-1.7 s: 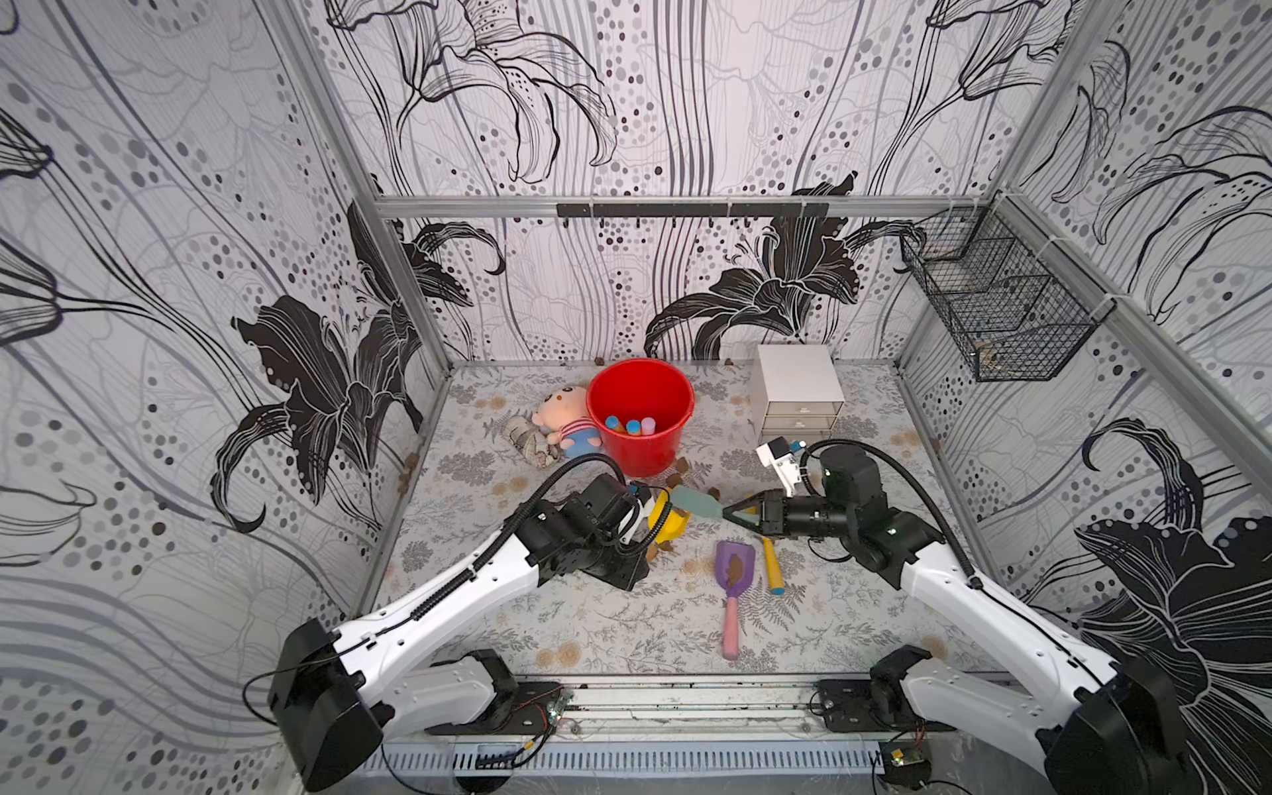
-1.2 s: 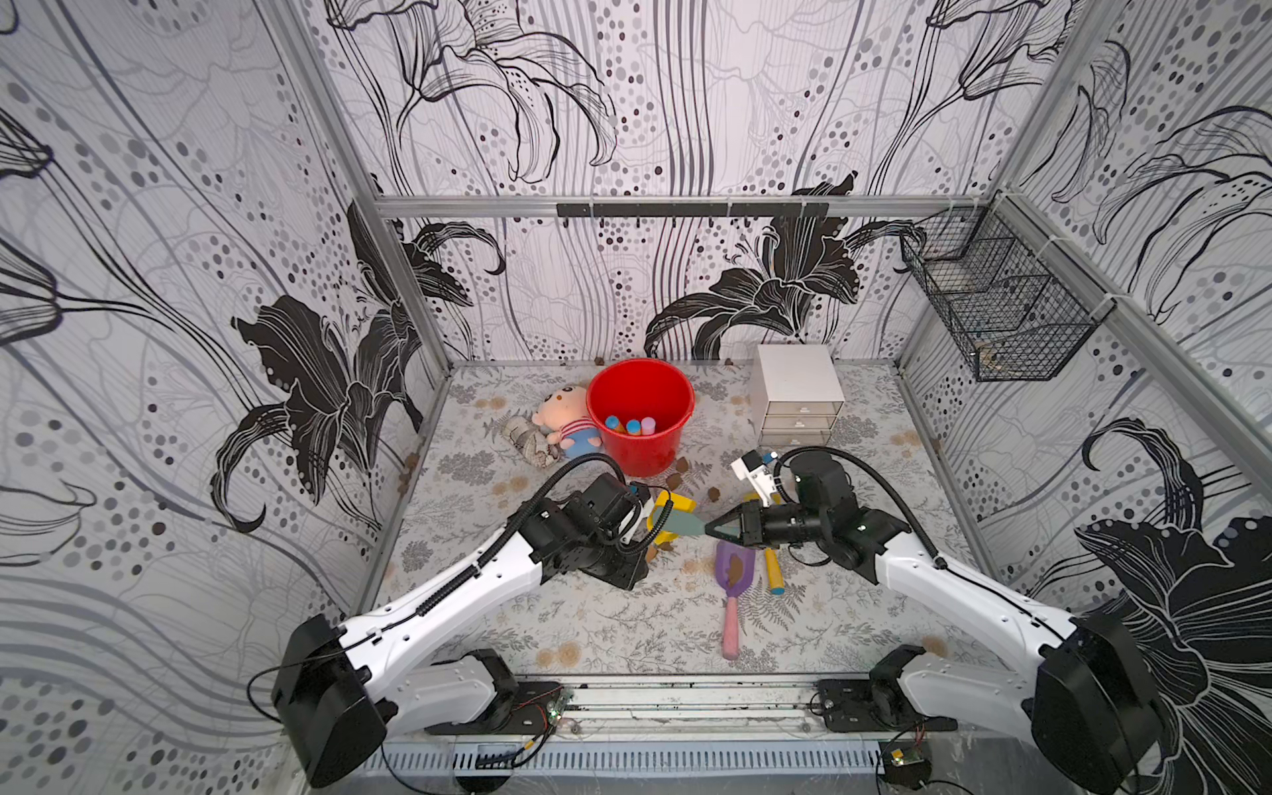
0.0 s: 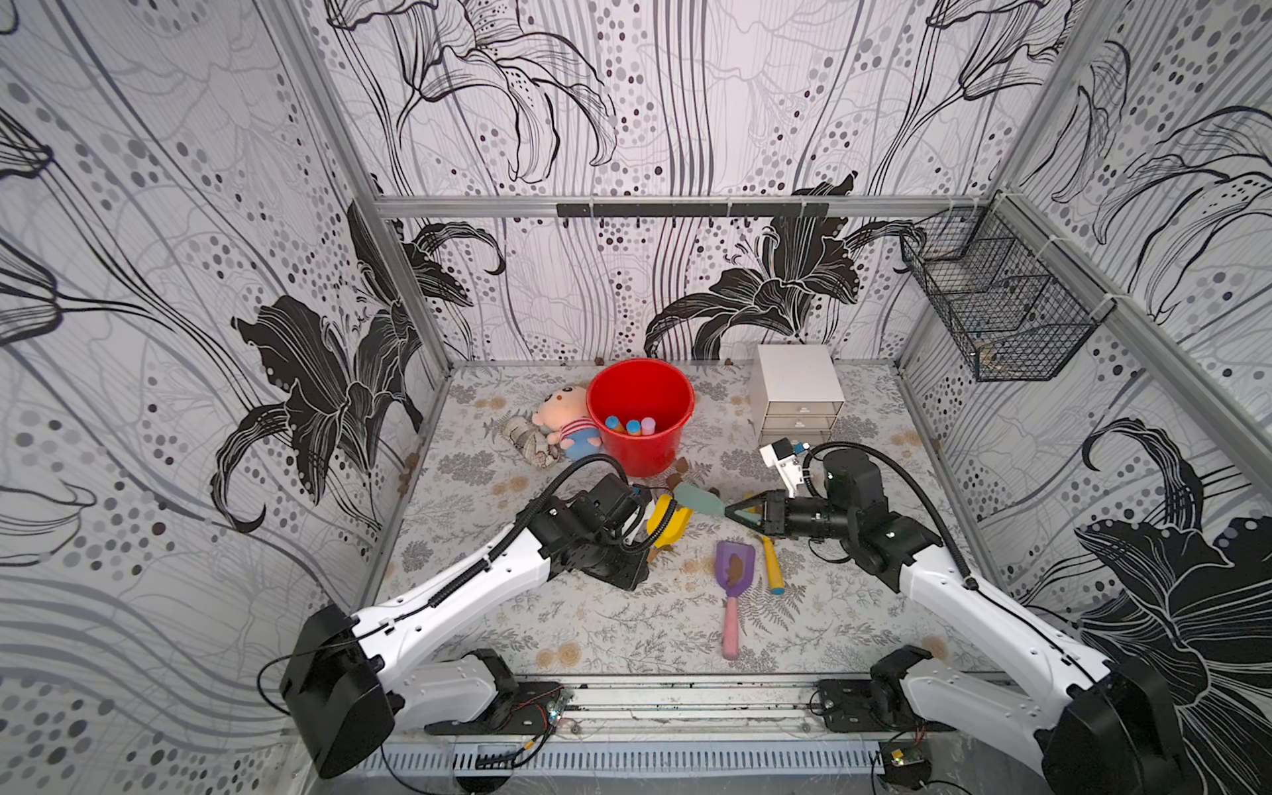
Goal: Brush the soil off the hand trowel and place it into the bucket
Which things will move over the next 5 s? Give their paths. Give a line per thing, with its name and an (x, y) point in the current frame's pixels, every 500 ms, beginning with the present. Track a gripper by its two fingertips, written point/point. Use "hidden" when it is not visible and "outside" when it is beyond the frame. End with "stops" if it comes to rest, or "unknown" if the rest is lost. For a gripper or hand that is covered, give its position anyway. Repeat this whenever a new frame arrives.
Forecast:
yellow trowel: (656, 539) (655, 539) (654, 539) (654, 539) (655, 541) (654, 540) (643, 527) (635, 523) (636, 535) stops
green brush: (721, 509) (721, 508) (720, 507) (719, 506) (717, 504) (720, 502) (716, 521) (698, 553) (678, 568) (694, 555) (690, 561)
robot's left gripper: (637, 572)/(646, 576) (638, 573)/(647, 577) (634, 573)/(643, 576) (634, 572)/(644, 576) (635, 573)/(644, 576) (636, 571)/(645, 574) (628, 556)/(637, 557) (617, 563)/(627, 559) (628, 566)/(637, 562) stops
robot's right gripper: (726, 512)/(727, 512) (720, 515)/(721, 516) (703, 533)/(704, 533) (708, 521)/(709, 521) (727, 500)/(728, 500) (697, 532)/(698, 532) (735, 504)/(737, 503) (702, 576)/(703, 573) (678, 575)/(679, 572) (710, 558)/(711, 555) (686, 587)/(686, 584)

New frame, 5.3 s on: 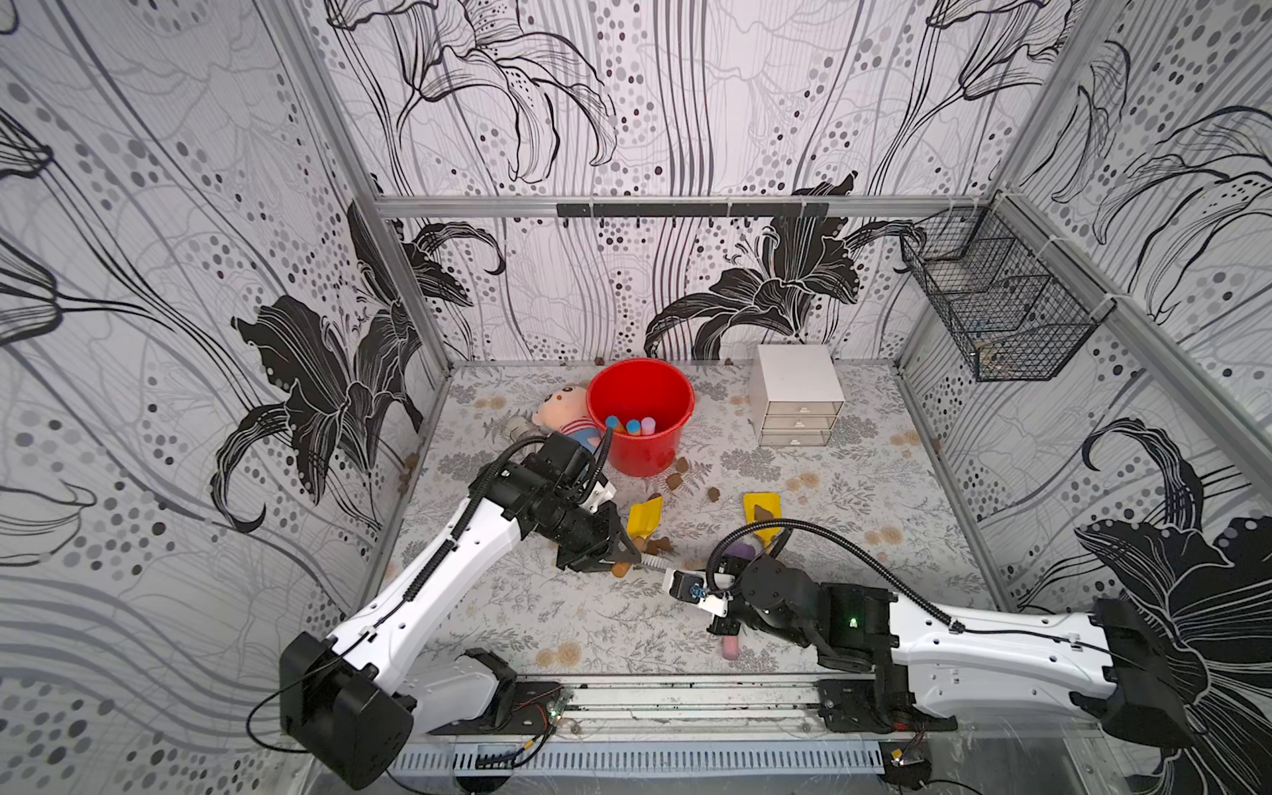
yellow trowel: (636, 535) (634, 531) (634, 537) (633, 537) (633, 538) (630, 536) (617, 523) (605, 509) (602, 456) (602, 394) (628, 392)
green brush: (680, 570) (696, 553) (680, 568) (676, 568) (673, 567) (673, 563) (688, 547) (703, 530) (721, 510) (739, 489) (745, 495)
robot's left gripper: (629, 565)/(638, 560) (626, 562)/(636, 558) (628, 567)/(637, 562) (631, 560)/(640, 556) (624, 567)/(633, 563) (624, 570)/(633, 566) (618, 568)/(628, 565) (592, 559)/(602, 558) (584, 477)/(595, 479) (585, 424)/(596, 426) (603, 415)/(613, 417)
robot's right gripper: (678, 576)/(678, 573) (707, 564)/(708, 561) (679, 575)/(680, 572) (701, 563)/(702, 560) (702, 579)/(703, 576) (678, 564)/(679, 561) (693, 562)/(694, 559) (701, 547)/(702, 544) (739, 487)/(740, 486) (746, 493)/(748, 492) (751, 498)/(752, 497)

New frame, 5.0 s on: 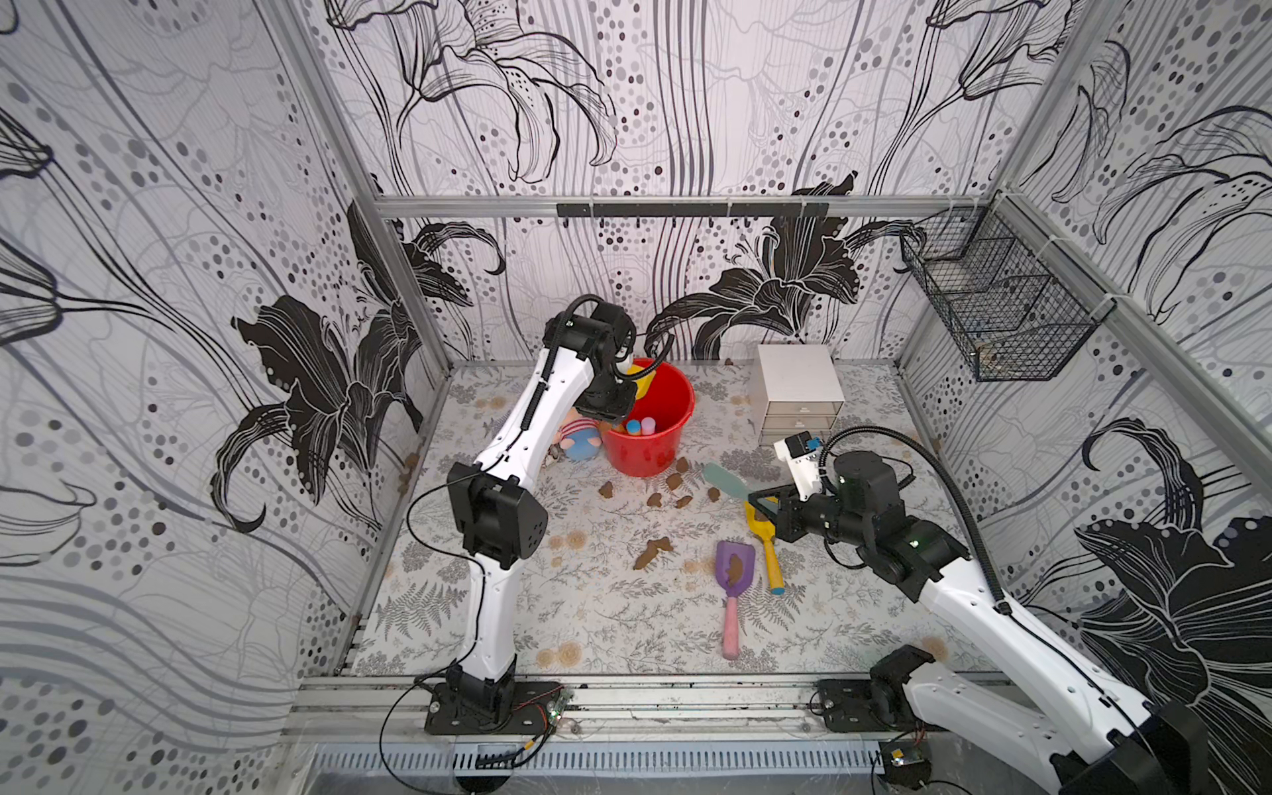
yellow trowel: (628, 392) (638, 413) (625, 425) hidden (626, 427) stops
purple trowel with pink handle: (733, 590) (733, 590) (733, 590) (733, 590) (733, 590) (733, 590) (735, 591) (741, 592) (727, 598) (659, 541) (650, 544)
green brush: (745, 495) (749, 501) (751, 505) (749, 505) (768, 484) (782, 477) (785, 484) (787, 499) (785, 510) (762, 527) (717, 558)
robot's left gripper: (603, 415)/(613, 417) (608, 416)/(620, 419) (606, 412)/(622, 416) (607, 411)/(633, 413) (678, 549)/(708, 557) (707, 596)/(740, 606) (711, 614)/(744, 626) (717, 627)/(737, 636) (699, 630)/(710, 635) (642, 582)/(654, 585) (628, 583)/(639, 587)
robot's right gripper: (751, 498)/(752, 497) (753, 506)/(755, 505) (752, 510)/(754, 509) (750, 511)/(752, 510) (771, 488)/(773, 488) (785, 477)/(787, 477) (788, 493)/(790, 493) (787, 504)/(789, 504) (786, 517)/(788, 517) (771, 533)/(772, 533) (718, 564)/(719, 563)

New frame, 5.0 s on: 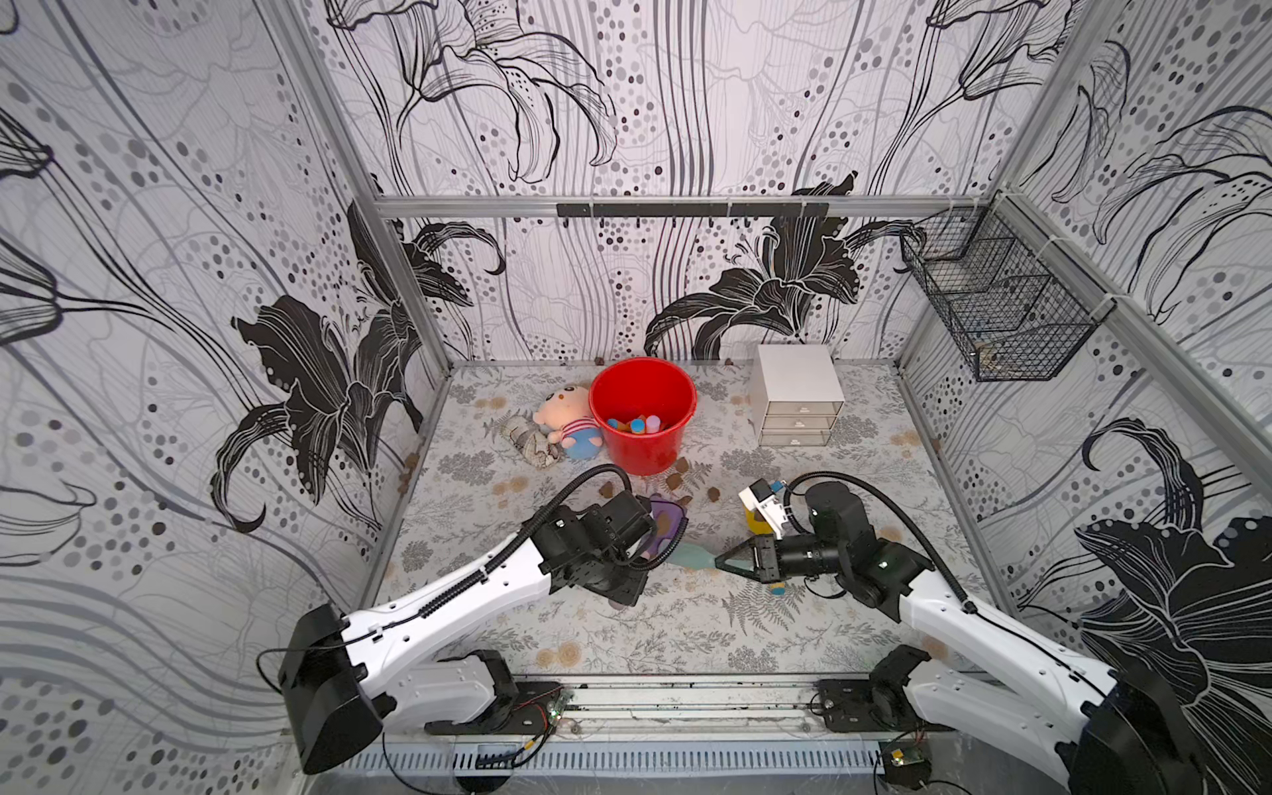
green brush: (713, 560) (705, 543) (721, 539) (725, 533) (718, 546) (716, 548) (723, 539) (711, 546) (713, 540) (706, 540) (702, 542)
robot's right gripper: (716, 563)/(717, 563) (702, 548)/(703, 548) (728, 535)/(729, 534) (716, 546)/(717, 545) (720, 548)/(721, 548) (721, 543)/(722, 543) (722, 546)/(723, 546) (725, 537)/(726, 537) (712, 546)/(713, 546) (728, 524)/(729, 524) (710, 526)/(711, 526)

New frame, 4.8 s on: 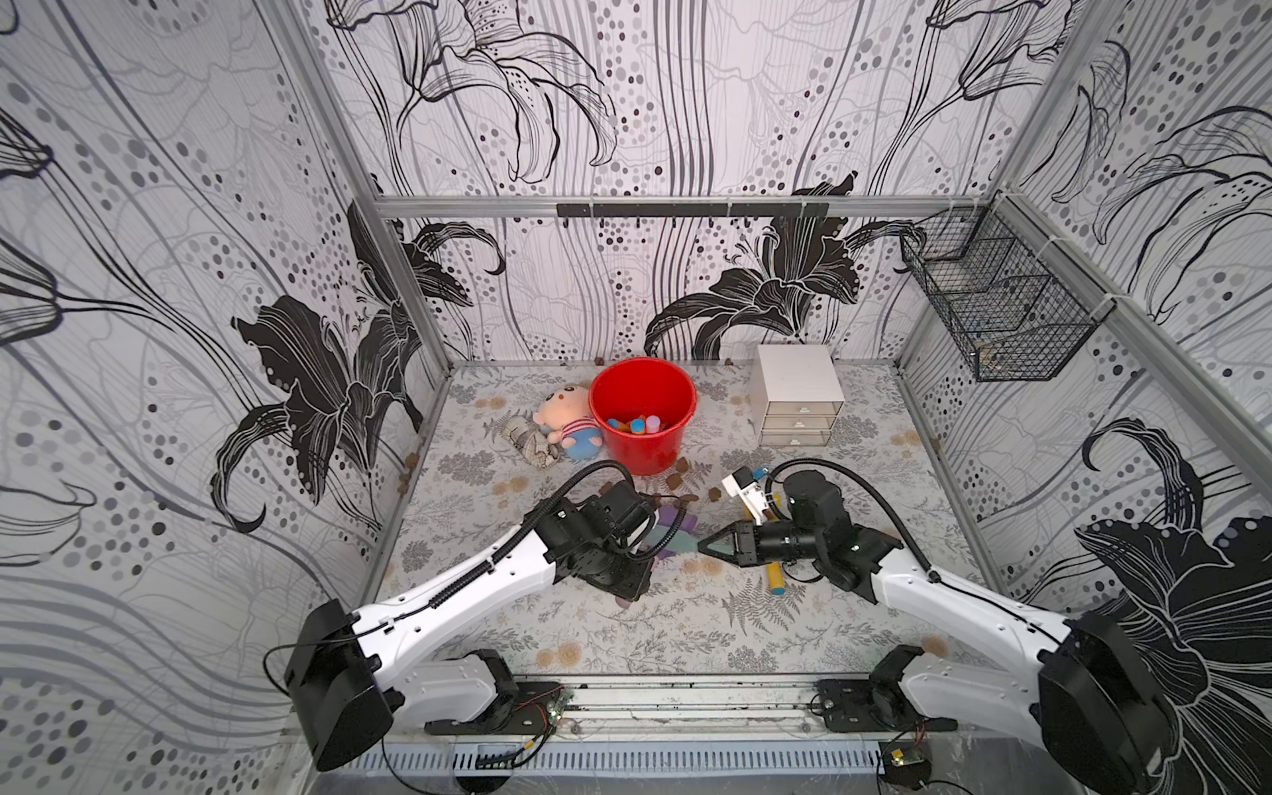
purple trowel with pink handle: (656, 541) (650, 539) (643, 534) (634, 519) (640, 528) (646, 539) stops
green brush: (700, 545) (705, 540) (724, 520) (729, 526) (694, 566) (682, 573) (681, 566) stops
robot's left gripper: (636, 583)/(647, 587) (636, 579)/(646, 584) (631, 578)/(642, 583) (614, 555)/(625, 555) (620, 562)/(631, 561) (630, 575)/(642, 575) (628, 570)/(640, 571) (630, 568)/(641, 568) (627, 571)/(639, 572) stops
robot's right gripper: (700, 546)/(701, 546) (723, 514)/(724, 514) (725, 516)/(727, 516) (738, 533)/(740, 531) (692, 595)/(692, 591) (690, 575)/(690, 572) (690, 587)/(691, 584) (701, 556)/(702, 553) (692, 583)/(693, 579) (697, 571)/(698, 568) (691, 567)/(692, 564)

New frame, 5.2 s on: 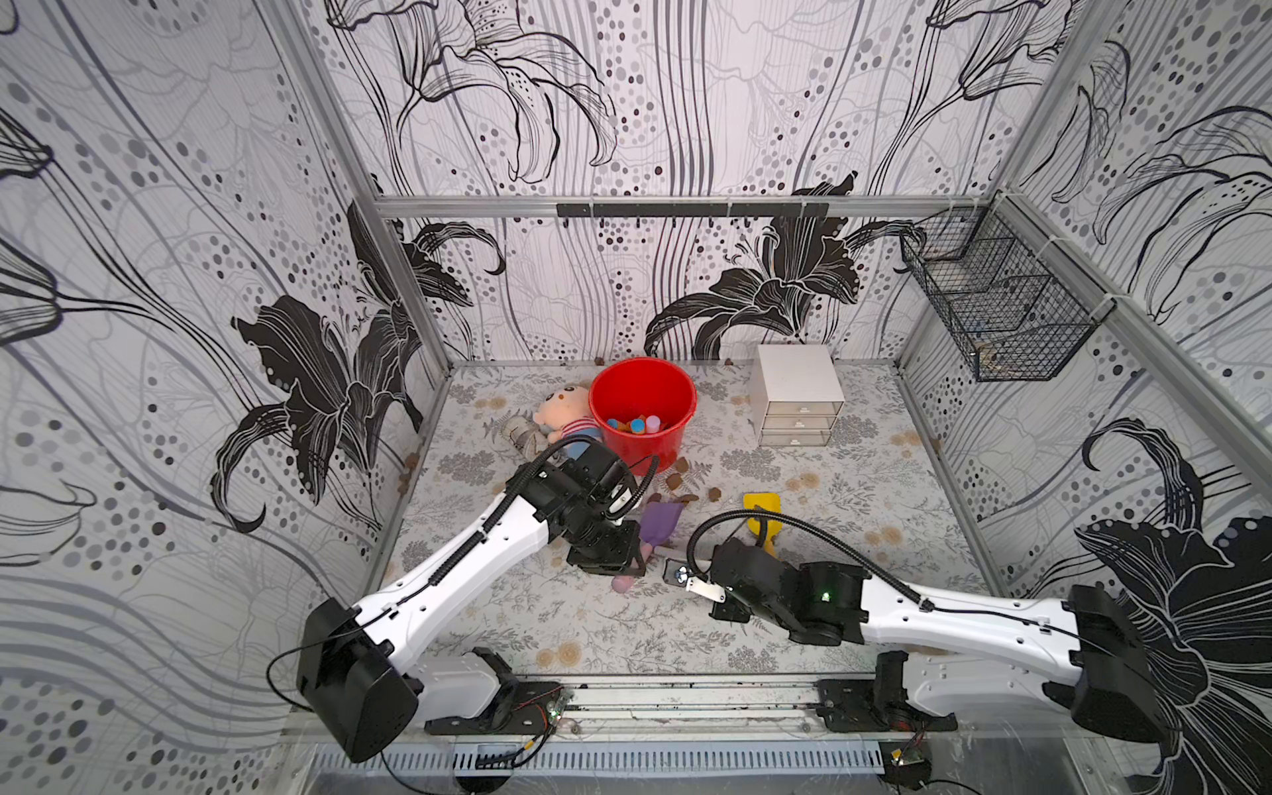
purple trowel with pink handle: (650, 539) (656, 539) (650, 541) (644, 544) (638, 549) (635, 555) (638, 553) (636, 535) (629, 482) (619, 416) (629, 394)
green brush: (676, 562) (688, 562) (686, 564) (683, 565) (682, 564) (681, 559) (678, 577) (688, 568) (726, 530) (737, 507) (735, 503)
robot's left gripper: (632, 572)/(643, 572) (638, 573)/(649, 572) (633, 562)/(643, 559) (629, 577)/(638, 573) (620, 583)/(630, 581) (616, 589)/(626, 588) (620, 592)/(631, 591) (616, 584)/(627, 583) (608, 550)/(619, 551) (596, 444)/(607, 445) (606, 420)/(617, 421)
robot's right gripper: (699, 571)/(700, 568) (698, 565)/(699, 562) (706, 562)/(707, 559) (706, 544)/(707, 541) (691, 567)/(691, 564) (698, 558)/(698, 555) (696, 551)/(697, 548) (685, 568)/(685, 565) (738, 526)/(739, 523) (747, 517)/(749, 515) (747, 519)/(749, 517)

